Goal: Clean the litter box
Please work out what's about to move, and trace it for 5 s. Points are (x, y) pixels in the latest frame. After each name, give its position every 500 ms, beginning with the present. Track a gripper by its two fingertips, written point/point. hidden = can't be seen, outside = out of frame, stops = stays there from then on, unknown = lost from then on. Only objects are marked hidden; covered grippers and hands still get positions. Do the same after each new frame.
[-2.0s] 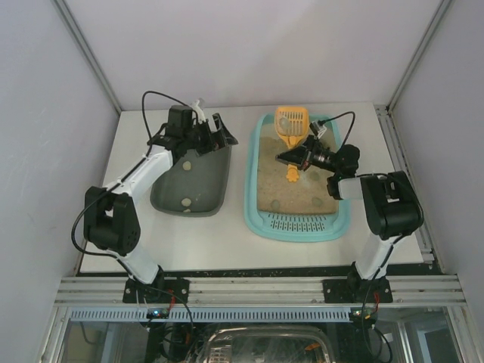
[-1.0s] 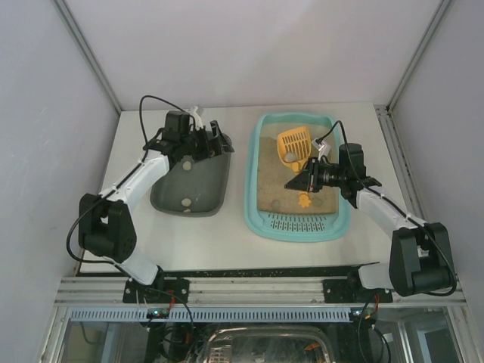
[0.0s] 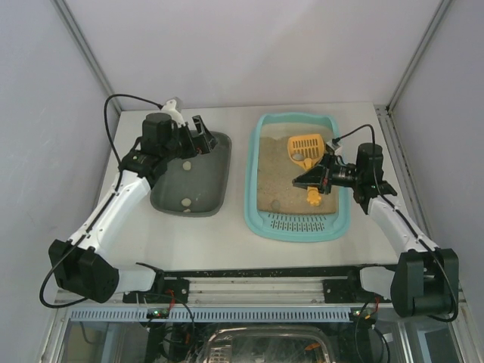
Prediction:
orange litter scoop: (307, 159) (287, 157) (259, 152) (204, 163) (208, 167) (210, 172) (225, 169) (293, 184) (320, 192) (316, 183) (316, 176)
grey-green litter clump: (298, 157) (279, 157) (251, 152) hidden hidden hidden (198, 210) stops
robot's left gripper: (194, 146)/(217, 140) (194, 144)/(217, 138) (168, 146)/(188, 133) (142, 141)/(158, 123) (131, 132)/(148, 114) (138, 127)/(154, 111) (167, 126)/(185, 115) (236, 136)/(253, 131) (247, 155)/(264, 153) (246, 158)/(264, 156) (243, 160)/(261, 157)
robot's right gripper: (293, 181)/(293, 182) (287, 174)/(287, 174) (254, 184)/(255, 184) (213, 191)/(214, 190) (228, 191)/(229, 190) (233, 200)/(234, 199) (244, 182)/(245, 181) (298, 202)/(299, 202) (319, 217)/(321, 217) (322, 204)/(323, 203) (322, 200)/(323, 200)

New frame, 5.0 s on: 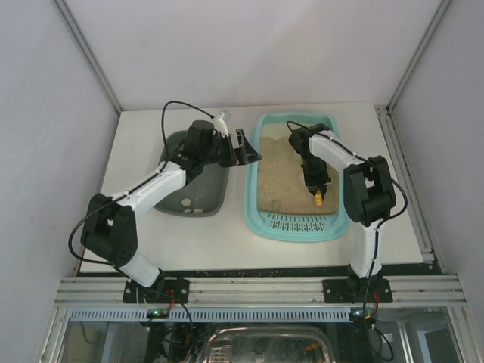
orange litter scoop: (316, 175) (304, 171) (294, 168) (280, 169) (288, 172) (291, 169) (290, 156) (296, 161) (282, 148) (221, 139) (209, 159)
grey-green litter clump: hidden hidden hidden (271, 166) (279, 170) (283, 165) (283, 150) (291, 160) (275, 148) (215, 142) hidden
robot's left gripper: (242, 159)/(260, 156) (235, 157)/(253, 153) (233, 158)/(251, 153) (233, 160)/(251, 156) (224, 166)/(242, 161) (211, 163)/(231, 157) (206, 160)/(227, 155) (205, 161)/(226, 157) (192, 138)/(213, 134) (137, 121)/(157, 108) (124, 126)/(144, 112)
robot's right gripper: (321, 200)/(323, 200) (304, 195)/(305, 195) (288, 192)/(289, 193) (272, 191)/(273, 191) (278, 197)/(279, 198) (279, 195)/(279, 196) (274, 180)/(274, 180) (280, 187)/(280, 187) (272, 179)/(273, 180) (218, 168)/(219, 169) (222, 190)/(223, 189)

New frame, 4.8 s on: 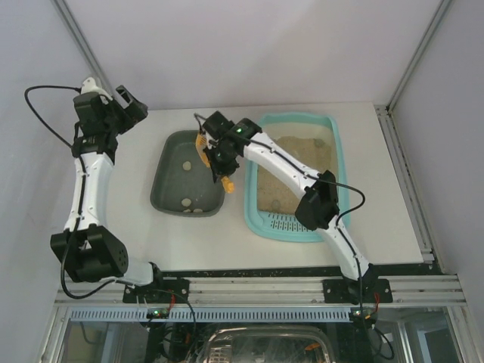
orange litter scoop: (209, 157) (209, 163) (252, 149) (268, 147) (277, 134) (290, 133) (284, 159) (303, 171) (311, 168) (313, 162) (311, 156)
grey-green litter clump: hidden (200, 188) (206, 191) (210, 194) stops
robot's left gripper: (124, 121)/(145, 106) (127, 131)/(147, 117) (150, 123)/(169, 109) (168, 129)/(186, 116) (167, 129)/(184, 115) (170, 121)/(188, 109) (184, 112)/(201, 101) (187, 127)/(204, 117) (187, 128)/(204, 119) (184, 128)/(201, 119) (181, 129)/(199, 119)
robot's right gripper: (216, 183)/(217, 183) (229, 185)/(231, 184) (244, 187)/(246, 187) (250, 162)/(250, 163) (258, 132)/(258, 134) (269, 138)/(269, 140) (282, 178)/(283, 178) (310, 194)/(312, 193) (323, 184)/(324, 184) (320, 174)/(322, 173) (314, 178)/(315, 177)

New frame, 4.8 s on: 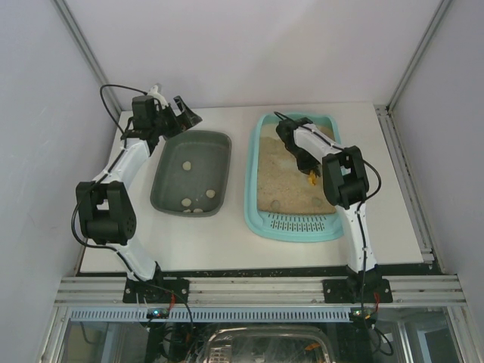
orange litter scoop: (315, 157) (304, 155) (294, 153) (283, 152) (275, 155) (273, 159) (281, 156) (294, 155) (301, 162) (297, 168) (292, 164)
grey-green litter clump: hidden hidden (267, 150) (267, 150) (264, 153) (264, 156) (272, 151) (286, 148) (296, 153) (290, 159) (285, 161)
robot's left gripper: (182, 128)/(200, 119) (179, 128)/(197, 119) (179, 128)/(197, 119) (179, 131)/(197, 121) (178, 132)/(196, 122) (178, 137)/(195, 126) (178, 139)/(196, 128) (175, 141)/(194, 130) (181, 150)/(203, 144) (186, 142)/(211, 144) (181, 122)/(207, 123)
robot's right gripper: (320, 176)/(321, 175) (292, 177)/(294, 176) (302, 181)/(303, 181) (275, 175)/(277, 175) (270, 179)/(271, 179) (265, 186)/(266, 186) (271, 188)/(272, 188) (279, 181)/(280, 181) (288, 178)/(287, 179) (287, 192)/(287, 193) (287, 198)/(288, 198)

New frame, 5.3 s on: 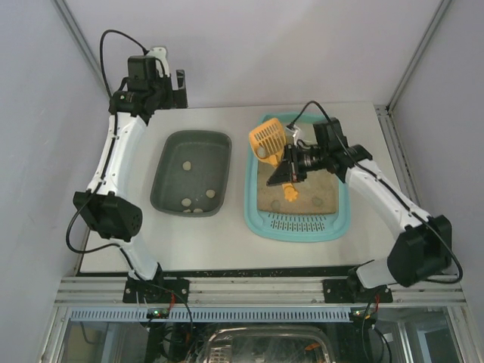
orange litter scoop: (272, 149) (225, 157) (220, 177) (223, 169) (292, 151) (314, 188) (320, 198) (315, 196) (305, 166) (310, 172) (305, 172)
grey-green litter clump: (262, 152) (218, 160) (200, 191) (170, 200) (175, 206) stops
robot's left gripper: (158, 100)/(186, 99) (144, 127)/(172, 126) (126, 147)/(153, 142) (133, 148)/(159, 141) (153, 144)/(180, 143) (167, 151)/(193, 150) (180, 161)/(203, 157) (180, 160)/(203, 156) (177, 165)/(198, 158) (174, 163)/(195, 155) (168, 159)/(191, 154)
robot's right gripper: (268, 184)/(268, 184) (231, 190)/(232, 189) (230, 204)/(232, 203) (235, 189)/(237, 188) (298, 182)/(300, 182) (303, 215)/(305, 216) (305, 222)/(306, 223) (304, 217)/(306, 218) (288, 188)/(289, 189) (300, 198)/(302, 199) (300, 199)/(302, 199)

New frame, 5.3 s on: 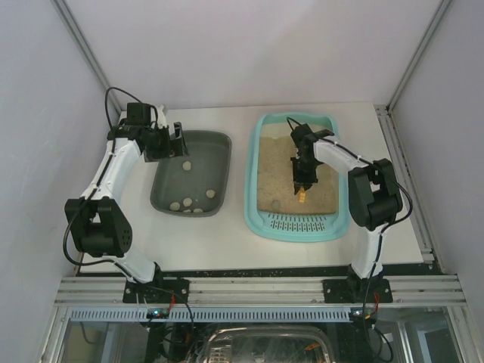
orange litter scoop: (301, 172) (290, 167) (281, 169) (274, 170) (287, 169) (303, 175) (303, 173) (303, 172) (302, 170) (302, 163) (302, 156)
grey-green litter clump: hidden hidden hidden (265, 168) (278, 166) (293, 165) (294, 168) (295, 171) (295, 167) (293, 155) (291, 144)
robot's left gripper: (165, 159)/(188, 155) (161, 149)/(185, 147) (157, 140)/(182, 138) (161, 135)/(186, 135) (162, 133)/(187, 133) (159, 134)/(185, 134) (159, 141)/(185, 142) (160, 143)/(185, 144) (161, 144)/(186, 145) (163, 148)/(188, 148) (163, 148)/(188, 149)
robot's right gripper: (297, 194)/(298, 194) (284, 189)/(286, 189) (273, 194)/(274, 195) (264, 194)/(265, 195) (277, 195)/(277, 196) (288, 195)/(288, 195) (291, 195)/(291, 195) (286, 200)/(286, 199) (286, 191)/(286, 192) (291, 188)/(290, 189) (285, 178)/(286, 178)

